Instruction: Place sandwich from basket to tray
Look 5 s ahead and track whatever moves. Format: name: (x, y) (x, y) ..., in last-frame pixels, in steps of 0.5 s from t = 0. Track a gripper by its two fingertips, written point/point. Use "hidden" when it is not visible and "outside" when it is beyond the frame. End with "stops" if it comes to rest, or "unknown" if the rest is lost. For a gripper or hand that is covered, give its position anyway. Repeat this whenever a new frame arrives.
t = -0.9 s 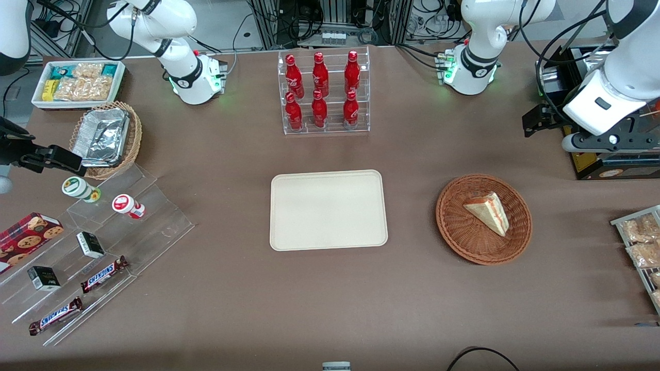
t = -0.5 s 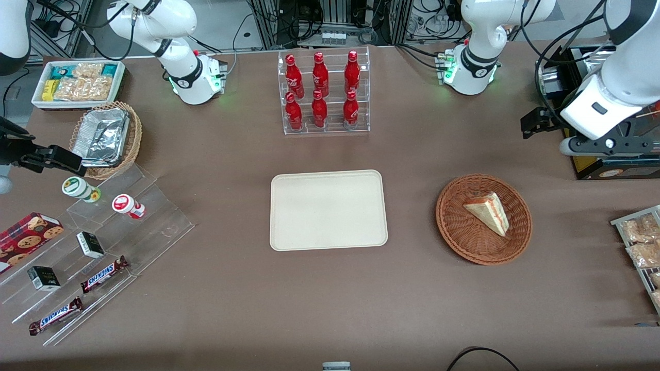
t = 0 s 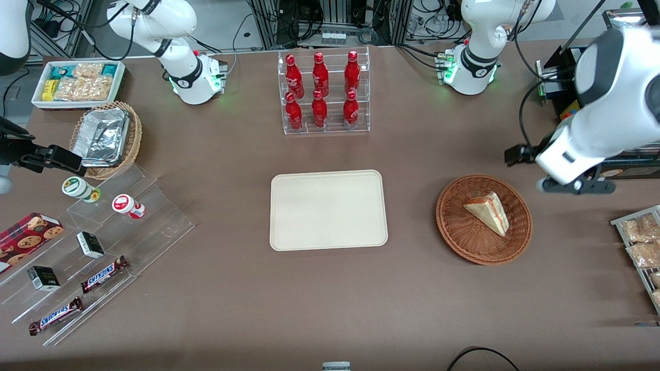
triangular sandwich: (489, 212) (489, 212) (489, 212) (489, 212) (489, 212) (489, 212) (489, 212) (489, 212) (493, 213) (482, 208) (422, 206)
gripper: (510, 162)/(549, 163) (493, 196)/(528, 198) (489, 205)/(521, 205) (490, 208)/(520, 203) (489, 210)/(513, 197) (491, 218)/(506, 197) (486, 214)/(502, 194) (481, 213)/(495, 195) (487, 207)/(493, 201) (481, 197)/(486, 195) (418, 189)/(424, 188)

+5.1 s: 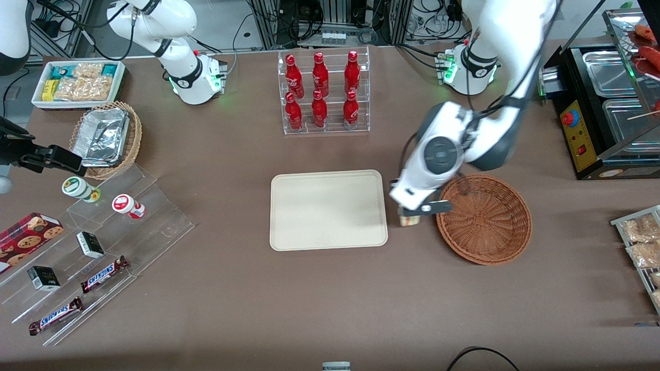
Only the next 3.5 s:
triangular sandwich: (410, 206) (354, 210) (343, 210) (334, 210) stops
gripper: (406, 189)/(412, 188) (351, 197)/(356, 197) (332, 197)/(337, 197) (332, 199)/(337, 198) (325, 200)/(340, 197) (329, 192)/(360, 192) (391, 195)/(425, 196) (453, 178)/(489, 183)

